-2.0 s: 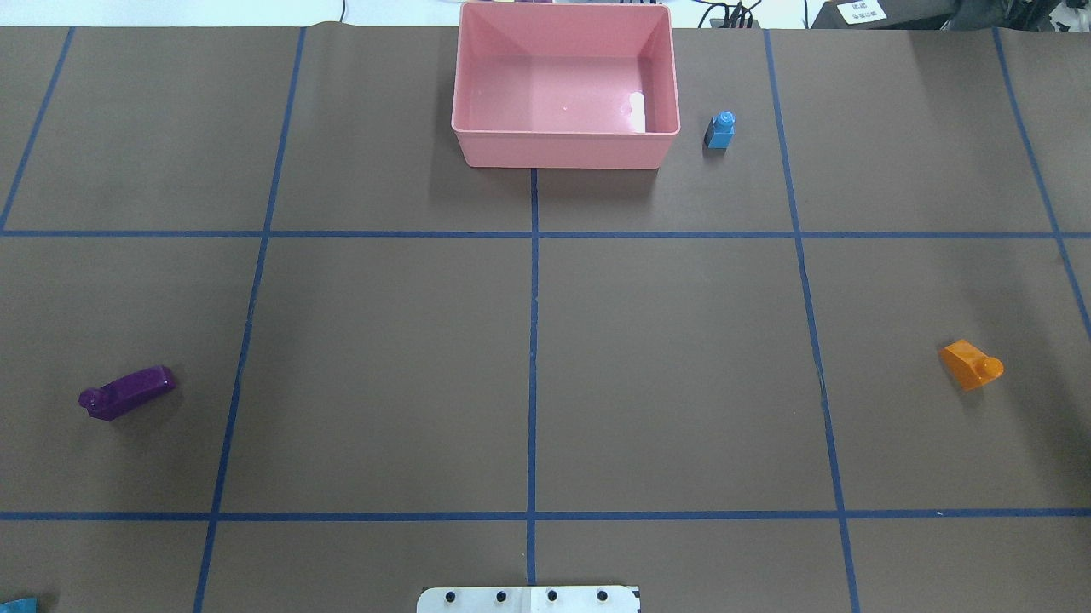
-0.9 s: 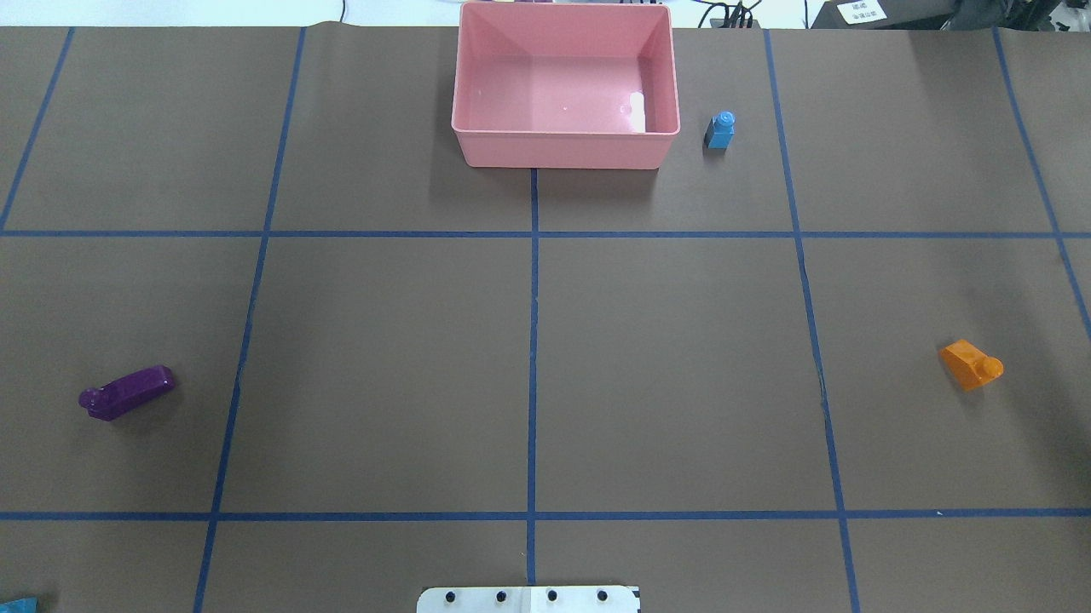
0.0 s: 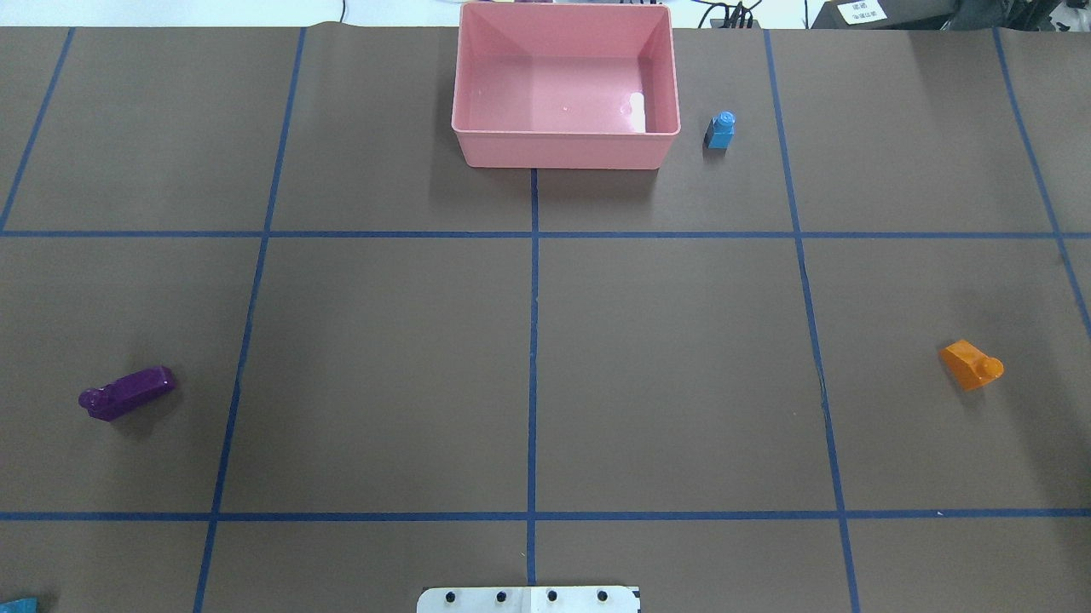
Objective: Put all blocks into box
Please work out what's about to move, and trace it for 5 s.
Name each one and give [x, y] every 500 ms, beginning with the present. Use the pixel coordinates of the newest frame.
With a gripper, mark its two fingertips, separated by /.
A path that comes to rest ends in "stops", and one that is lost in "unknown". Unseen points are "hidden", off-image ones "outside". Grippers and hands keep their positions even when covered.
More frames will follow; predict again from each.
green block: hidden hidden hidden hidden hidden hidden hidden [1065, 240] [950, 190] [807, 109] [719, 51]
robot's left gripper: outside outside outside outside outside outside/[48, 277] [36, 387]/[77, 436] [14, 506]/[36, 575] outside outside outside
robot's right gripper: outside outside outside outside outside outside outside [1087, 263]/outside [935, 190]/[958, 194] [784, 105]/[808, 112] [697, 50]/[722, 57]

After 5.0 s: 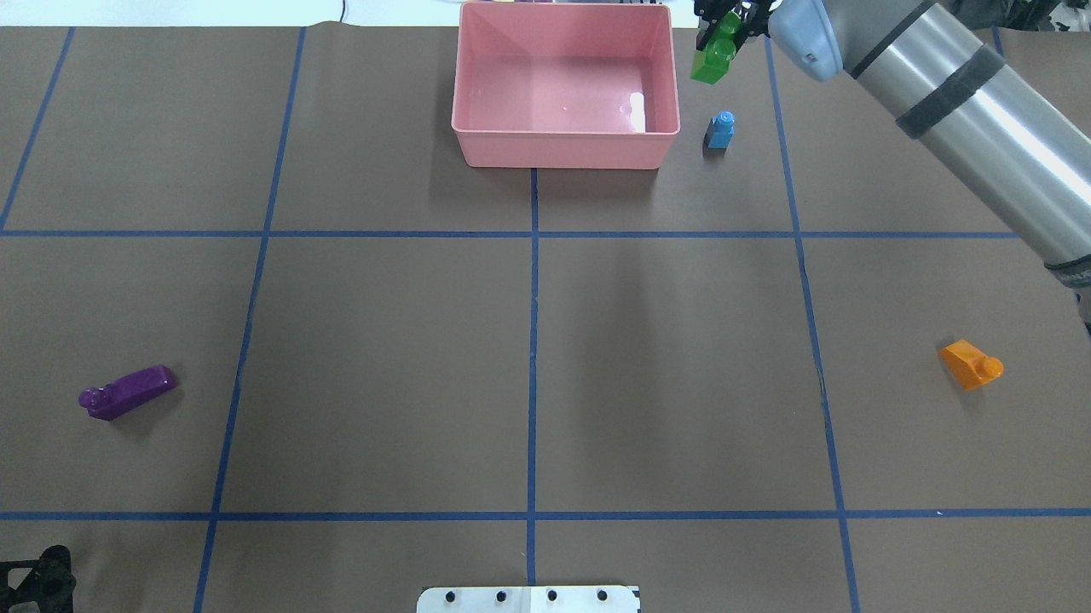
green block: [716, 49] [650, 46] [615, 73] [583, 102] [566, 118] stops
long blue block: hidden [24, 581] [137, 435] [261, 276] [389, 145] [492, 66] [486, 77] stops
orange block: [972, 364] [972, 364] [972, 364] [972, 364] [972, 364] [972, 364] [972, 364] [972, 364] [972, 364] [950, 325] [874, 215]
robot's left gripper: outside outside [93, 462]/[105, 481] [225, 259]/[243, 273] [387, 120]/[409, 127] [479, 21]/[500, 22] outside outside outside [432, 26]/[497, 31] [282, 129]/[339, 154]
robot's right gripper: [695, 49]/[720, 57] [633, 44]/[656, 53] [596, 60]/[618, 69] [593, 71]/[651, 93] [714, 91]/[770, 111] [863, 155]/[917, 168] [962, 270]/[1017, 279] [925, 362]/[977, 354] [942, 387]/[988, 372] [970, 376]/[988, 371] [862, 244]/[884, 244]

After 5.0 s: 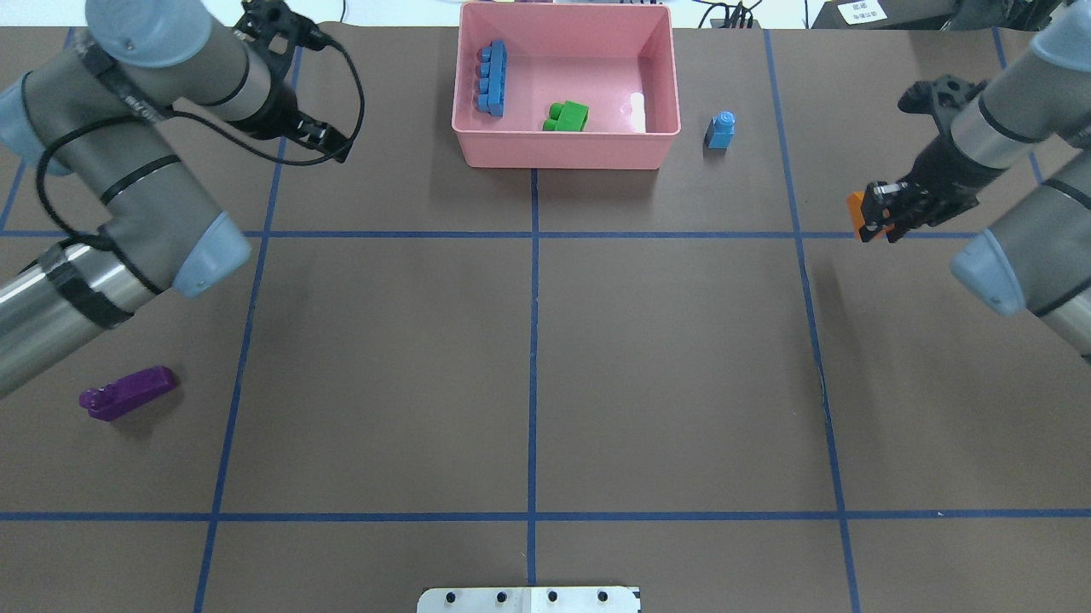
orange block: [871, 211] [754, 101] [670, 39] [656, 67] [641, 95] [632, 112] stops
purple block: [128, 392] [128, 392] [128, 392] [131, 396] [133, 400] [166, 356] [245, 239] [300, 167] [342, 104] [406, 50] [467, 36]
small blue block: [721, 129] [721, 129] [721, 129] hidden hidden hidden [721, 129] [721, 129] [721, 129] [723, 126] [729, 65]
robot's left gripper: [275, 133]/[332, 159] [106, 242]/[149, 288] [64, 304]/[101, 355] [77, 357]/[107, 412] [96, 388]/[121, 444] [119, 398]/[129, 419] [221, 250]/[237, 269] [271, 173]/[291, 190] [323, 106]/[345, 121] [390, 49]/[413, 59] [455, 37]/[477, 44]
robot's right gripper: [858, 239]/[879, 239] [729, 111]/[752, 116] [644, 47]/[666, 56] [601, 71]/[622, 80] [580, 64]/[635, 88] [629, 56]/[685, 76] [697, 89]/[753, 99] [709, 112]/[764, 120] [696, 130]/[748, 136] [704, 135]/[724, 137] [707, 73]/[728, 75]

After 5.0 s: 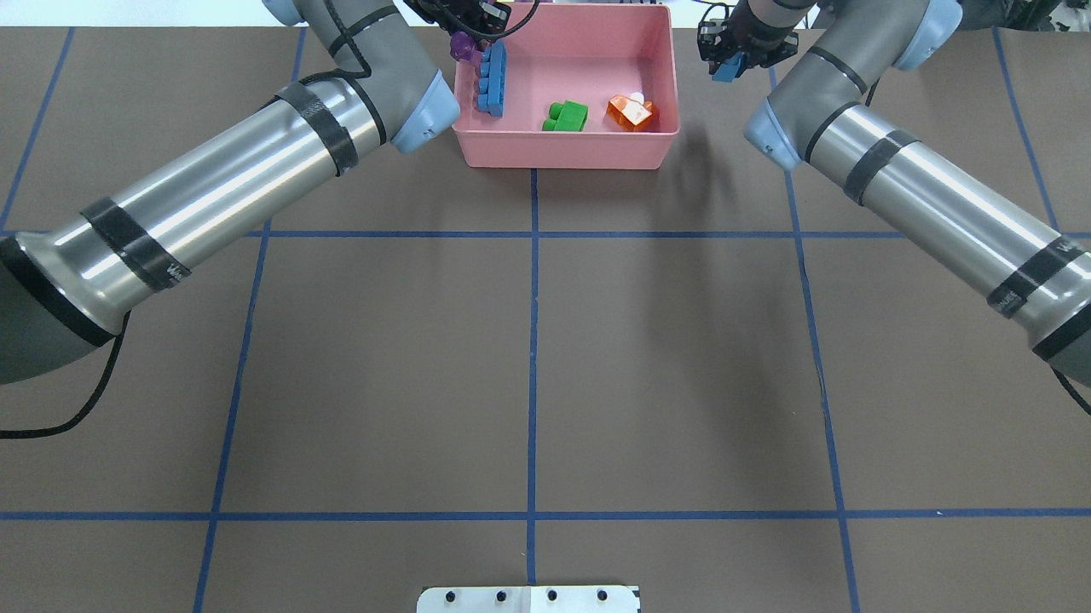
purple block: [469, 36] [495, 103] stops
small blue block: [730, 63] [681, 21] [632, 67] [613, 67] [603, 58] stops
robot's left gripper: [456, 37]/[479, 45] [449, 32]/[503, 48] outside outside/[231, 10] outside/[44, 44] outside outside outside outside outside outside
robot's right gripper: [707, 70]/[728, 72] [664, 19]/[686, 25] [617, 39]/[654, 49] [655, 40]/[714, 59] [880, 56]/[938, 72] [1083, 107]/outside outside outside outside outside outside

